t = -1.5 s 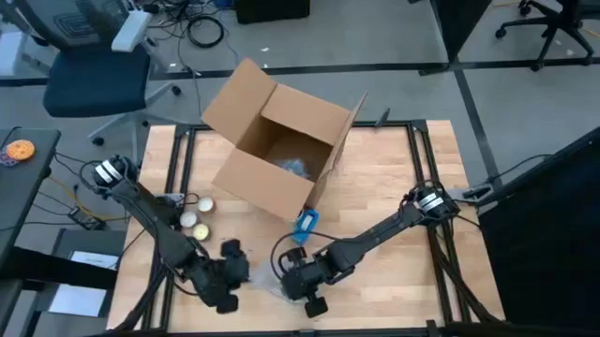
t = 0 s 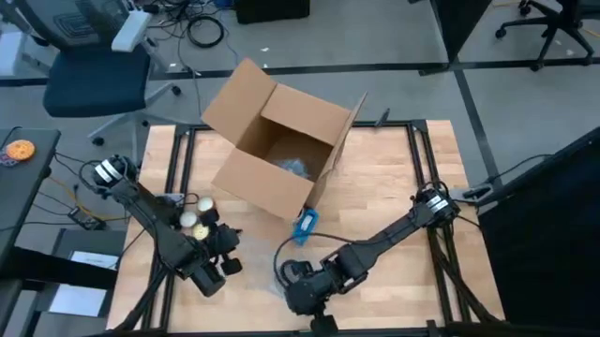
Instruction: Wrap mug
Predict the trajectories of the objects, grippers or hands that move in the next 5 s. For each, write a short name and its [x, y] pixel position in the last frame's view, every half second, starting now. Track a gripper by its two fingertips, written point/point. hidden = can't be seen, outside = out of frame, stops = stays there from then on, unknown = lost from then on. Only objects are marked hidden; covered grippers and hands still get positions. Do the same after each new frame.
bubble wrap sheet: [267, 265] [267, 262] [271, 260] [275, 255] [276, 257] [278, 262] [285, 266] [287, 271] [288, 270] [290, 270] [292, 271]
left gripper: [241, 230]/[242, 232] [246, 224]/[247, 226] [252, 213]/[253, 216] [263, 213]/[262, 219] [270, 228]/[271, 234] [276, 244]/[278, 249] [281, 255]/[281, 260] [285, 262]/[285, 266] [269, 258]/[269, 266] [269, 254]/[269, 263] [273, 251]/[274, 260]
right gripper: [293, 296]/[296, 301] [284, 262]/[286, 268] [271, 258]/[273, 264] [277, 262]/[278, 268] [273, 259]/[274, 265] [272, 260]/[273, 266] [280, 264]/[282, 271] [277, 261]/[278, 268] stops

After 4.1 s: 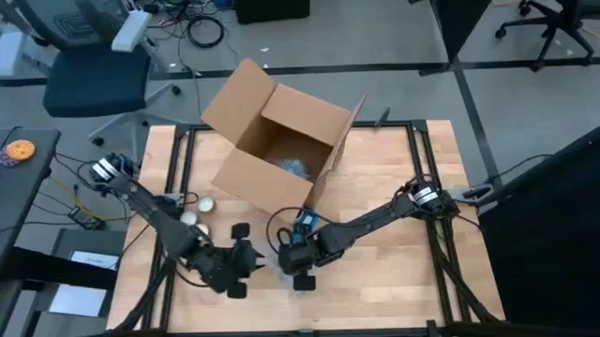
bubble wrap sheet: [288, 270] [290, 270] [293, 271] [294, 270] [297, 271] [301, 272] stops
mug: [289, 271] [291, 271] [294, 271] [295, 270] [298, 270] [301, 271] stops
left gripper: [265, 256]/[265, 266] [270, 254]/[270, 263] [274, 251]/[275, 260] [275, 249]/[276, 259] [275, 248]/[276, 258] [278, 245]/[279, 255] [282, 244]/[283, 253] [286, 245]/[287, 255] [289, 246]/[290, 256] [291, 246]/[292, 256] [295, 247]/[296, 258]
right gripper: [280, 258]/[282, 266] [280, 258]/[281, 266] [279, 258]/[280, 266] [277, 256]/[278, 264] [281, 259]/[282, 266] [283, 259]/[284, 267] [284, 259]/[285, 267] [285, 261]/[286, 269] [286, 263]/[287, 271] [288, 266]/[290, 274] [290, 267]/[292, 275]

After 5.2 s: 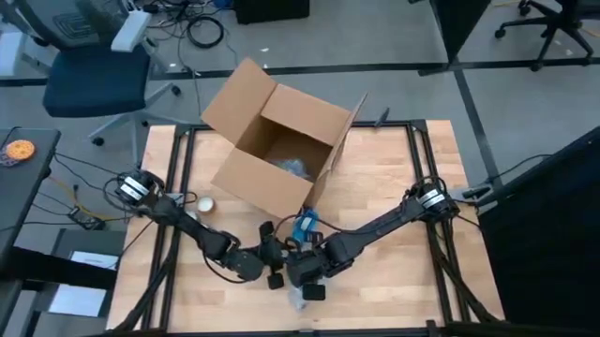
right gripper: [291, 267]/[292, 274] [291, 272]/[293, 281] [294, 283]/[298, 294] [291, 281]/[295, 292] [286, 279]/[289, 289] [288, 274]/[291, 284] [287, 274]/[290, 283] stops

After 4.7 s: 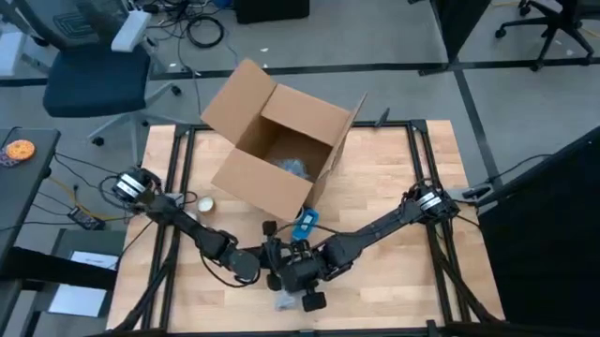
cardboard box: [282, 144] [282, 144] [282, 144] [282, 144] [282, 144] [282, 144] [282, 144] [282, 144] [272, 143] [259, 142] [245, 140]
bubble wrap sheet: [294, 277] [295, 276] [295, 275] [295, 274] [294, 277] [287, 261] [273, 151] [282, 132] [280, 132] [275, 127] [274, 118]
mug: [297, 276] [298, 275] [298, 274] [298, 273] [298, 275] [294, 257] [284, 153] [283, 137] [277, 140] [271, 138] [270, 128]
bluish wrapped bundle: [292, 171] [292, 171] [292, 171] [292, 171] [292, 171] [292, 171] hidden [292, 171] [285, 170] [275, 169] [265, 165]
left gripper: [297, 248]/[298, 259] [287, 253]/[288, 263] [277, 257]/[278, 267] [276, 258]/[277, 268] [273, 261]/[273, 270] [260, 270]/[259, 279] [262, 257]/[262, 266] [268, 250]/[270, 257] stops
right gripper: [282, 275]/[286, 286] [284, 277]/[288, 287] [286, 279]/[291, 289] [286, 278]/[291, 288] [288, 278]/[292, 289] [291, 263]/[295, 276] [277, 164]/[277, 179] [279, 139]/[278, 153] [275, 138]/[274, 151] [269, 135]/[268, 148] [268, 127]/[266, 140]

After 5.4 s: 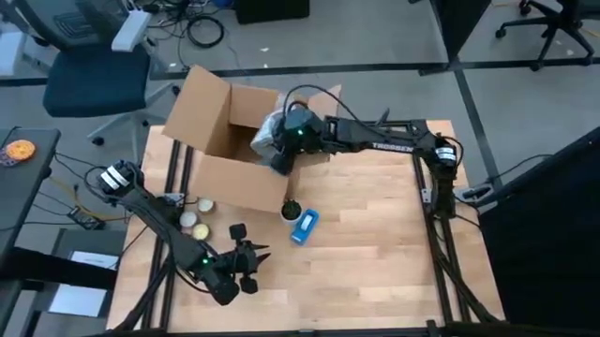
cardboard box: [247, 140] [247, 140] [245, 140] [249, 139] [277, 139] [331, 145] [351, 151] [341, 146] stops
bubble wrap sheet: [277, 126] [255, 113] [253, 96] [265, 111] [302, 130] [349, 154] [343, 117] [338, 143] [334, 151] stops
mug: [272, 136] [257, 120] [254, 103] [265, 117] [301, 138] [349, 159] [342, 124] [337, 145] [334, 151] stops
bluish wrapped bundle: [267, 167] [267, 167] [266, 166] [270, 166] [286, 168] [334, 178] [353, 186] [351, 185] stops
left gripper: [270, 246]/[272, 254] [275, 250]/[276, 257] [274, 244]/[275, 251] [273, 241]/[275, 248] [269, 251]/[271, 259] [256, 276]/[257, 286] [261, 259]/[262, 268] [261, 259]/[264, 267] [260, 262]/[262, 271] [268, 253]/[270, 262] [294, 212]/[296, 222]
right gripper: [269, 135]/[267, 148] [265, 129]/[259, 143] [258, 112]/[252, 123] [264, 121]/[260, 133] [297, 138]/[297, 151] [347, 155]/[345, 168] [344, 123]/[338, 134] [339, 137]/[330, 149] [343, 135]/[329, 152] [357, 129]/[351, 146] [379, 148]/[380, 163]

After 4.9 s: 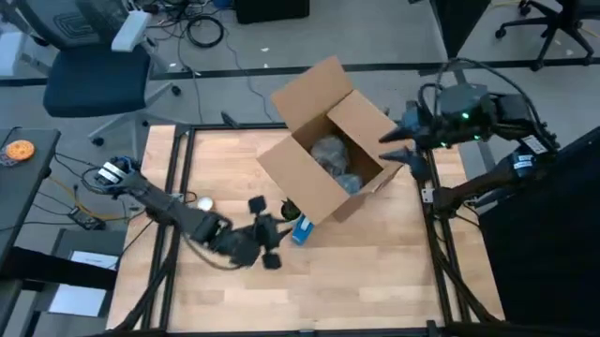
cardboard box: [339, 143] [342, 142] [345, 141] [343, 140] [342, 140] [341, 143] [340, 150] [344, 157] [348, 165] [351, 169] [352, 169]
left gripper: [290, 219]/[292, 228] [310, 185]/[312, 194] [328, 154]/[329, 163] [330, 147]/[333, 154] [304, 137]/[307, 144] [268, 110]/[272, 116] [265, 96]/[269, 102] [287, 121]/[290, 126] [309, 146]/[311, 150] [318, 154]/[318, 157] [301, 153]/[302, 155]
right gripper: [379, 141]/[379, 156] [382, 174]/[384, 188] [383, 193]/[385, 206] [372, 158]/[370, 170] [359, 142]/[356, 154] [349, 154]/[347, 165] [343, 162]/[342, 173] [343, 157]/[341, 167] [343, 152]/[340, 162] [342, 156]/[338, 165] [345, 160]/[341, 169]

